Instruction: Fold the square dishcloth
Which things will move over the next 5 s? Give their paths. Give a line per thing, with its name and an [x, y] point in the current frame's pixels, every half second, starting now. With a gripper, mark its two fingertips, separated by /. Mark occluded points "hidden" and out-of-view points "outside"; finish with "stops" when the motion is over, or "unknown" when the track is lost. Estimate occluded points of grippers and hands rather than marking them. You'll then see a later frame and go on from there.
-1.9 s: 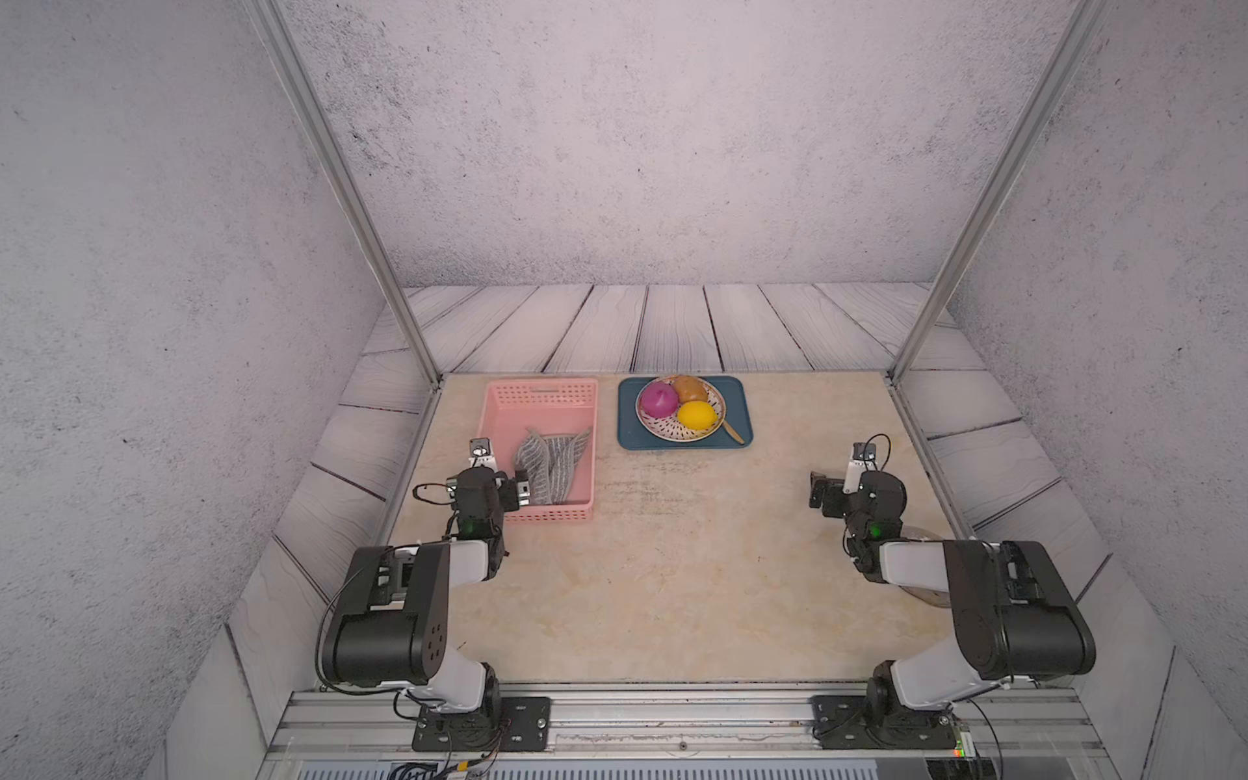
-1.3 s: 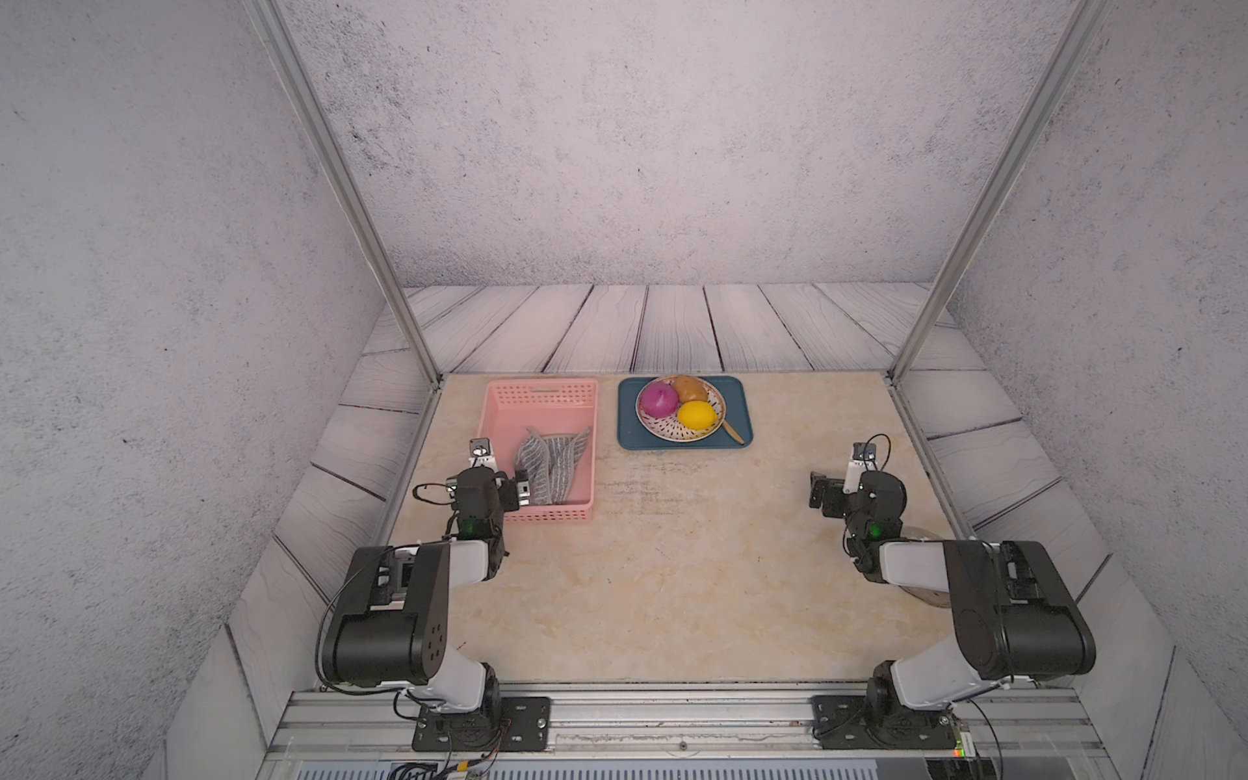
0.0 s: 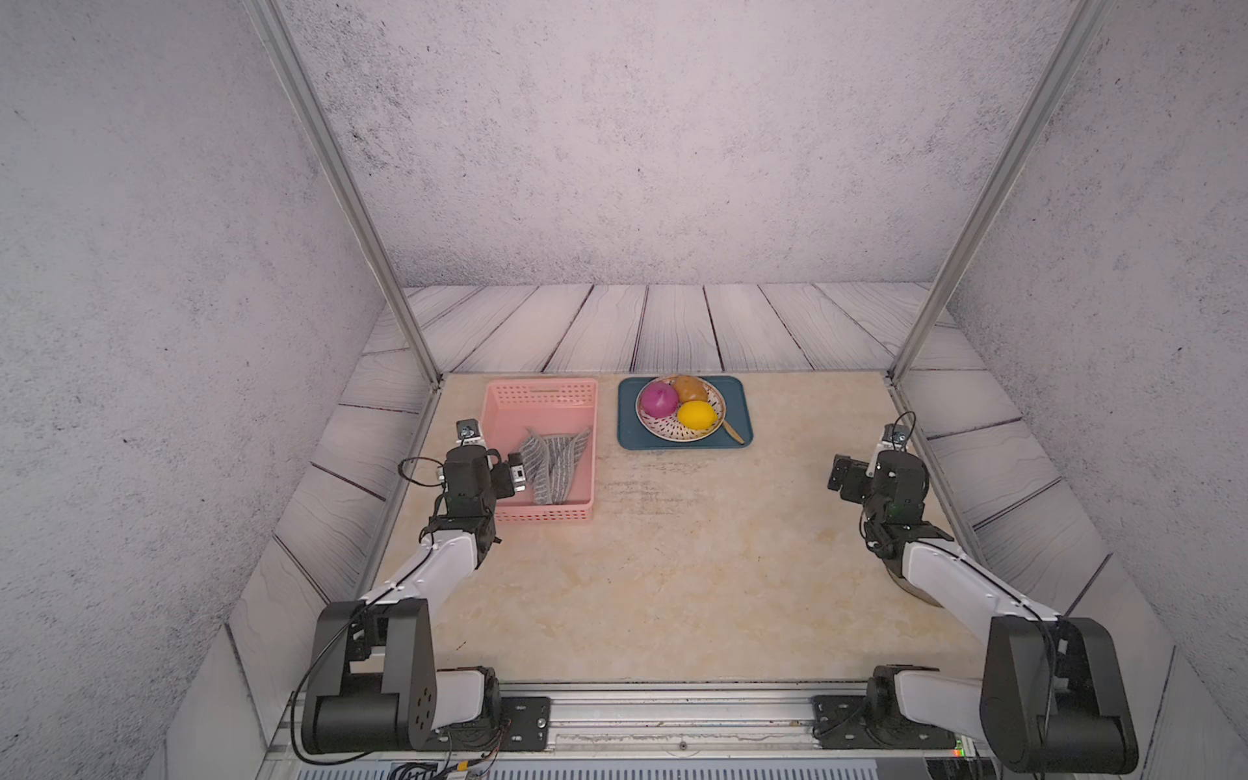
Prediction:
grey striped dishcloth: [550, 466] [550, 466] [550, 466] [550, 466] [550, 466] [550, 448] [579, 421] [696, 427] [707, 475] [714, 505] [714, 505]
robot's left gripper: [461, 466]/[511, 456] [506, 453]/[555, 445] [550, 444]/[598, 441] [528, 457]/[567, 454] [536, 475]/[538, 474] [523, 429]/[525, 428] [579, 371]/[581, 371] [708, 371]/[710, 371] [713, 436]/[716, 436] [637, 497]/[666, 496] [647, 518]/[671, 522]
robot's right gripper: [842, 459]/[894, 472] [860, 453]/[911, 476] [859, 460]/[912, 480] [859, 460]/[912, 480] [858, 460]/[911, 480] [858, 460]/[911, 480] [858, 463]/[910, 483] [874, 467]/[927, 492] [888, 473]/[941, 501] [872, 470]/[924, 495] [830, 506]/[862, 524]

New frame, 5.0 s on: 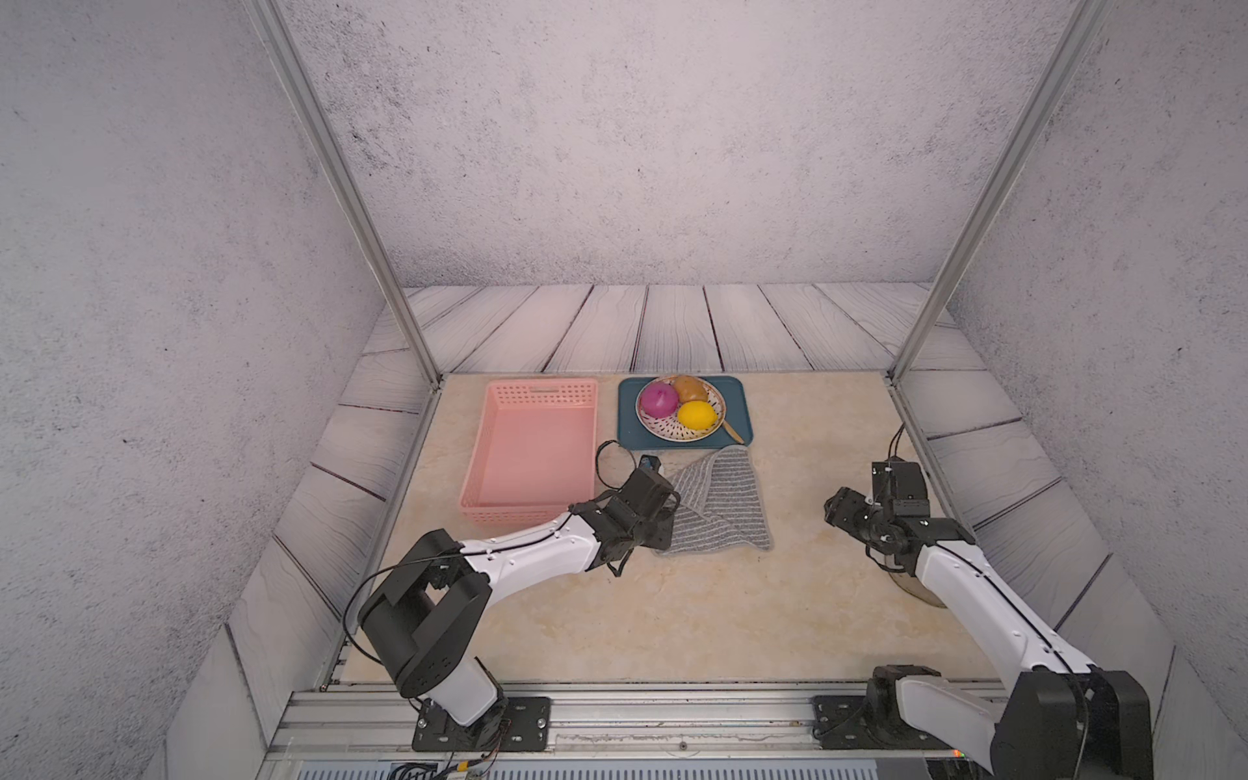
grey striped dishcloth: [714, 505] [714, 505] [714, 505] [712, 515] [718, 529] stops
robot's left gripper: [647, 518]/[671, 522] [674, 544]/[689, 549] [666, 550]/[678, 554] [655, 561]/[665, 564] [646, 571]/[665, 577] [626, 533]/[658, 537] [640, 532]/[682, 531] [674, 538]/[704, 535] [697, 544]/[719, 541] [706, 547]/[718, 545] [704, 526]/[705, 525]
robot's right gripper: [830, 506]/[862, 524] [779, 528]/[793, 534] [754, 530]/[762, 534] [761, 548]/[767, 551] [764, 562]/[776, 568] [763, 530]/[787, 540] [763, 521]/[804, 534] [767, 517]/[809, 531] [768, 521]/[810, 535] [768, 521]/[810, 535] [774, 513]/[816, 526]

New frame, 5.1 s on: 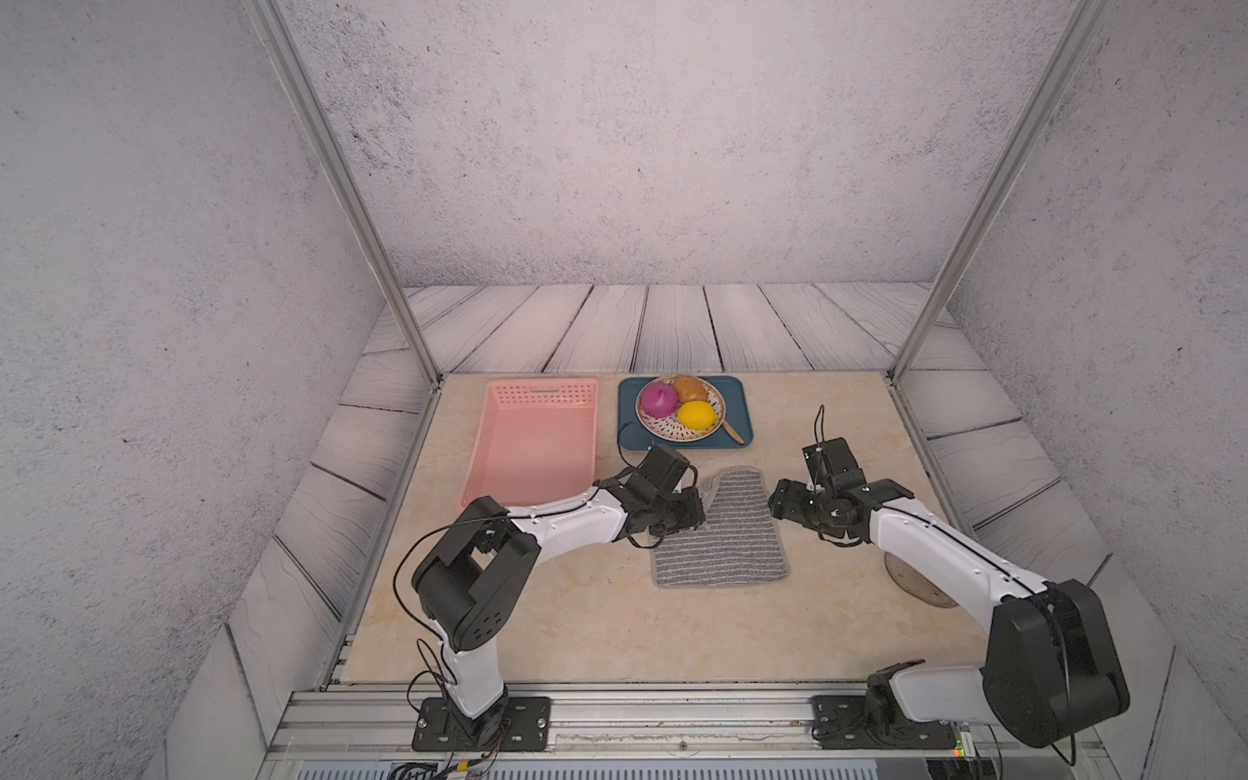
robot's left gripper: [701, 518]/[702, 517] [682, 510]/[685, 508] [667, 492]/[679, 488] [647, 472]/[668, 470] [638, 457]/[662, 464] [631, 463]/[653, 472] [641, 470]/[651, 474] [638, 467]/[658, 473] [639, 453]/[658, 457] [639, 456]/[656, 459] [645, 464]/[646, 465]
robot's right gripper: [774, 503]/[813, 516] [770, 475]/[793, 479] [760, 477]/[781, 479] [754, 464]/[775, 466] [755, 463]/[775, 464] [753, 466]/[773, 468] [749, 469]/[765, 470] [751, 470]/[759, 471] stops

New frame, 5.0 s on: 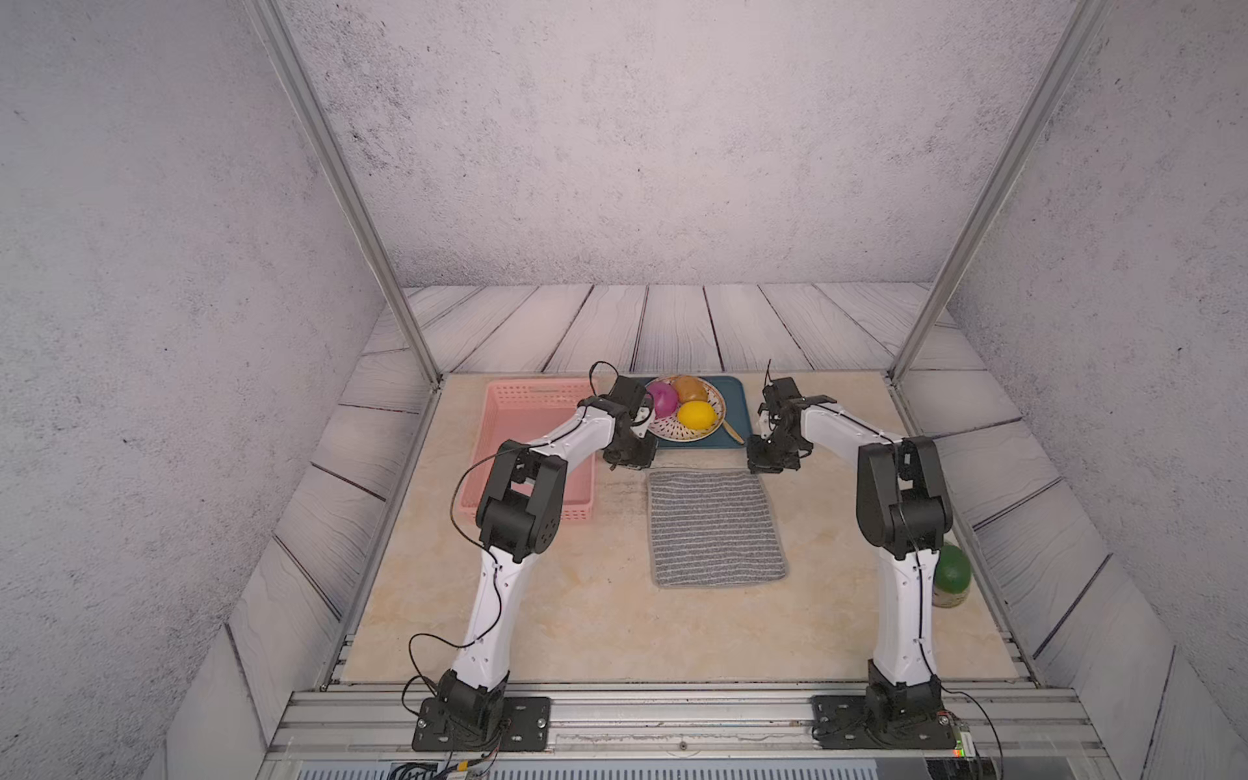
robot's left gripper: [645, 464]/[646, 465] [650, 451]/[651, 451] [653, 437]/[655, 437] [650, 448]/[652, 448] [649, 459]/[651, 459] [650, 486]/[652, 486] [649, 510]/[651, 510] [655, 523]/[657, 523] [653, 528]/[655, 528] [653, 525]/[655, 525] [650, 536]/[652, 536]
robot's right gripper: [754, 470]/[755, 470] [757, 469]/[758, 469] [761, 448]/[762, 448] [762, 458]/[763, 458] [770, 465]/[771, 465] [772, 485]/[772, 485] [772, 507]/[772, 507] [779, 524]/[779, 524] [782, 531]/[783, 531] [785, 528]/[786, 529] [780, 547]/[781, 548]

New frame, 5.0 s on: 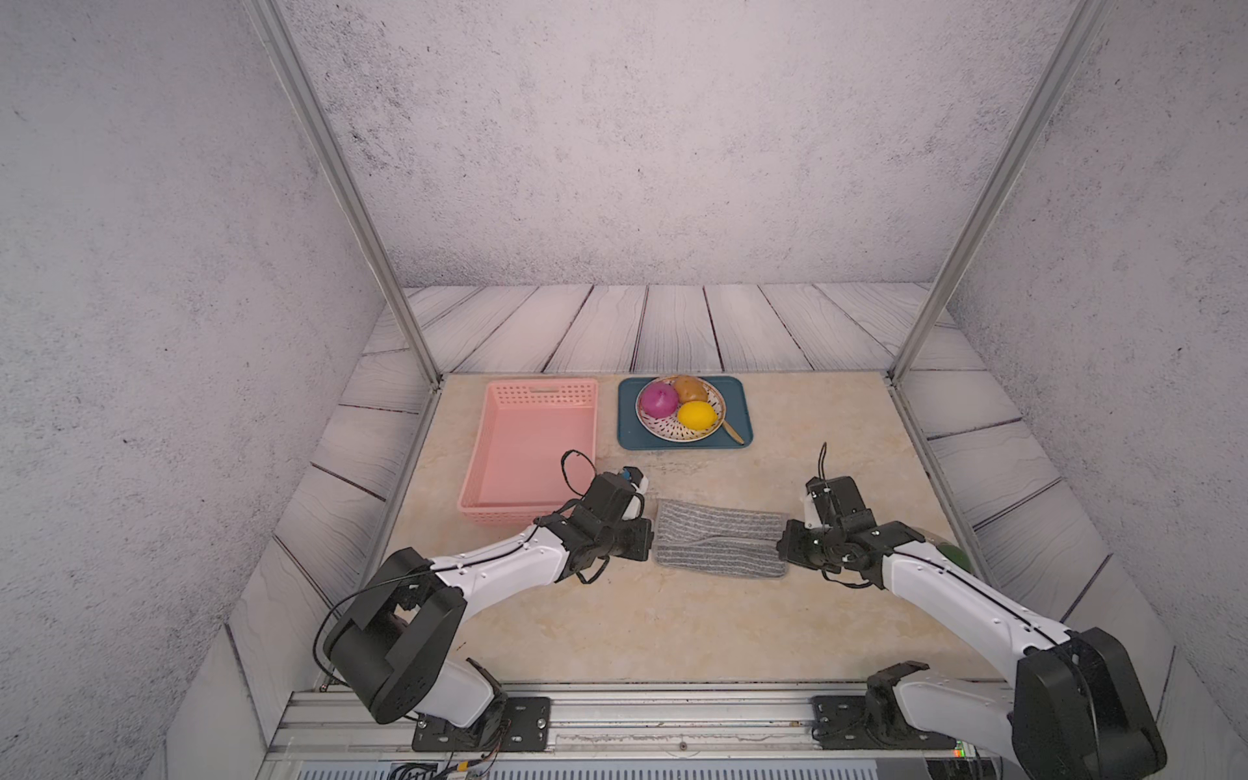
robot's left gripper: [650, 536]/[652, 536] [650, 539]/[652, 539] [650, 540]/[651, 541] [648, 551]/[650, 551] [645, 563]/[650, 564] [638, 561]/[648, 562] [629, 540]/[655, 542] [667, 522]/[677, 523] [665, 510]/[672, 510] [663, 495]/[674, 495] [672, 528]/[682, 529]
robot's right gripper: [780, 547]/[781, 548] [779, 557]/[780, 557] [780, 558]/[781, 558] [780, 562]/[781, 562] [777, 572]/[786, 575] [790, 582]/[803, 587] [794, 549]/[808, 554] [771, 527]/[783, 531] [763, 505]/[773, 509] [774, 483]/[783, 486] [770, 535]/[776, 537]

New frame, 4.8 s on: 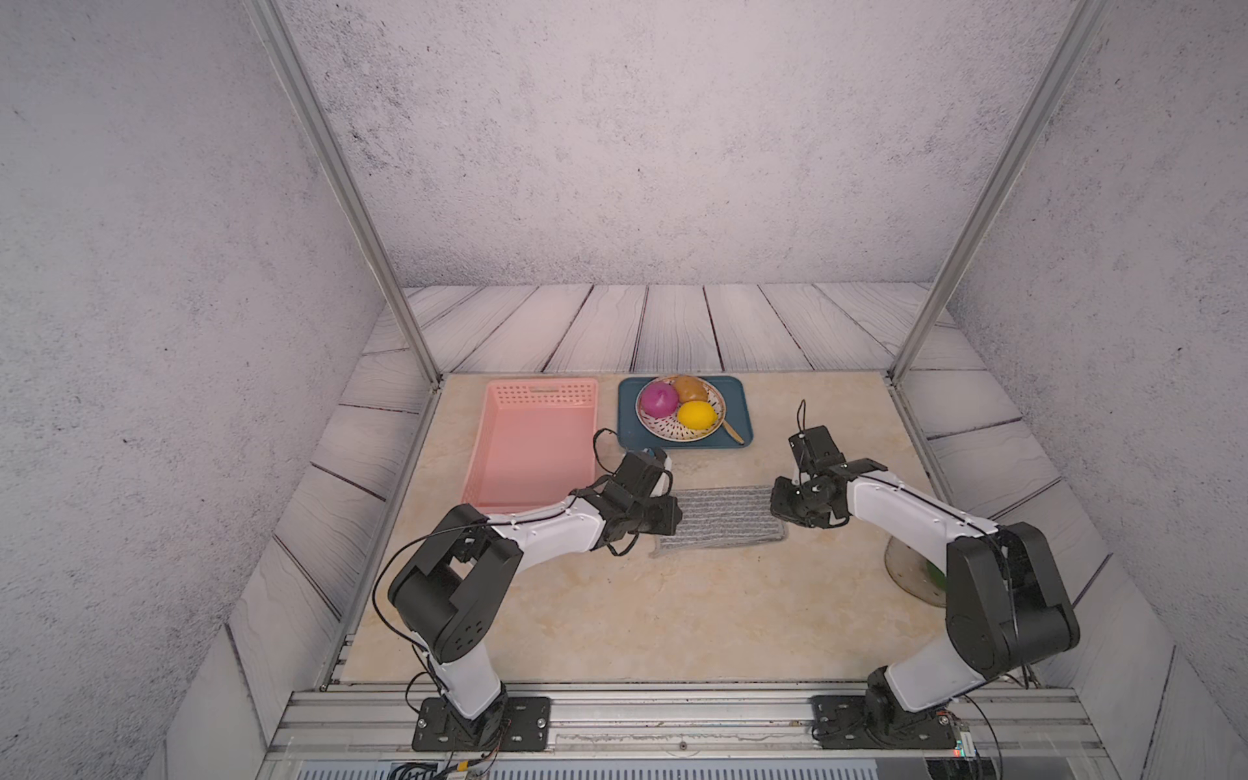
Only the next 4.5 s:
grey striped dishcloth: [718, 517] [718, 517] [718, 523] [723, 532] [723, 532] [726, 533] [734, 536] stops
robot's left gripper: [670, 514]/[681, 515] [668, 541]/[677, 542] [667, 547]/[676, 547] [653, 540]/[676, 542] [646, 534]/[669, 536] [643, 545]/[665, 547] [636, 551]/[659, 552] [642, 553]/[663, 553] [654, 554]/[672, 553] [670, 551]/[682, 550]
robot's right gripper: [774, 511]/[781, 513] [769, 541]/[774, 543] [770, 550]/[775, 552] [782, 544]/[794, 548] [787, 523]/[800, 527] [784, 534]/[799, 539] [787, 542]/[790, 544] [804, 539]/[805, 539] [813, 532]/[814, 533] [801, 523]/[802, 523]

